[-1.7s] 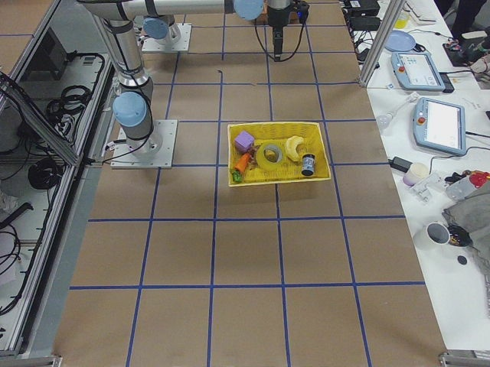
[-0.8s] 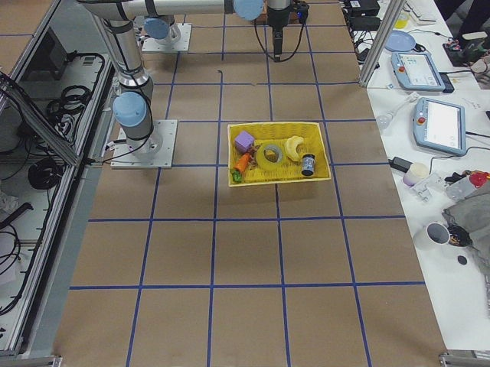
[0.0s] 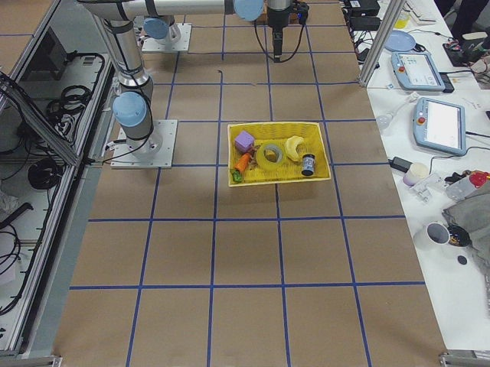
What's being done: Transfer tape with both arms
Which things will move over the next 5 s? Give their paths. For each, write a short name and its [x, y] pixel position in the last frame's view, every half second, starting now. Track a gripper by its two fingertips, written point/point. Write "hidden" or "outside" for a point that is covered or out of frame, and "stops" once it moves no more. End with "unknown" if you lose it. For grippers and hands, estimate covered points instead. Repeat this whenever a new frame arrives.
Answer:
yellow tape roll: [269, 156] [269, 156] [269, 156] [269, 156] [269, 156] [269, 156] [269, 157] [269, 157] [269, 157] [278, 148] [287, 139]
robot's right gripper: [276, 49]/[277, 62] [276, 49]/[277, 62] [276, 49]/[277, 63] [275, 50]/[276, 64] [277, 51]/[278, 65] [281, 59]/[282, 74] [284, 92]/[287, 109] [278, 127]/[284, 144] [266, 138]/[271, 151] [267, 145]/[269, 150] [280, 142]/[281, 146]

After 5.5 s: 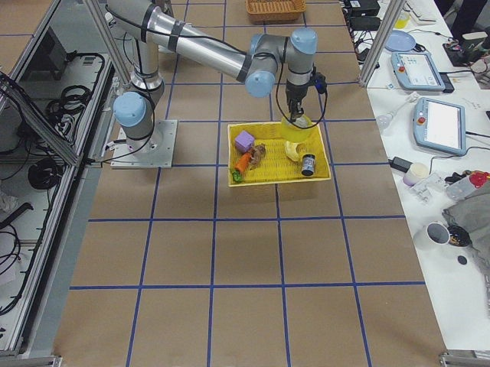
yellow tape roll: [296, 129] [281, 89] [274, 74] [274, 76] [273, 77] stops
robot's left gripper: outside outside outside outside outside outside outside/[268, 6] [269, 25]/[269, 34] [276, 48]/[277, 56] [276, 63]/[277, 71] [270, 69]/[271, 77]
robot's right gripper: [291, 107]/[293, 111] [279, 73]/[279, 76] [273, 65]/[274, 68] [271, 70]/[271, 73] [271, 69]/[272, 75] [279, 52]/[283, 64] [274, 50]/[276, 64] [270, 50]/[271, 64] stops

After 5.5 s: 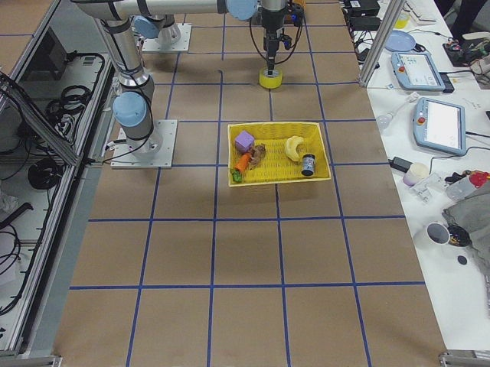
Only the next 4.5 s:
robot's left gripper: [269, 71]/[270, 73] [275, 45]/[275, 47] [278, 8]/[278, 10] outside outside outside outside outside/[276, 2] outside/[267, 3] outside/[263, 5]

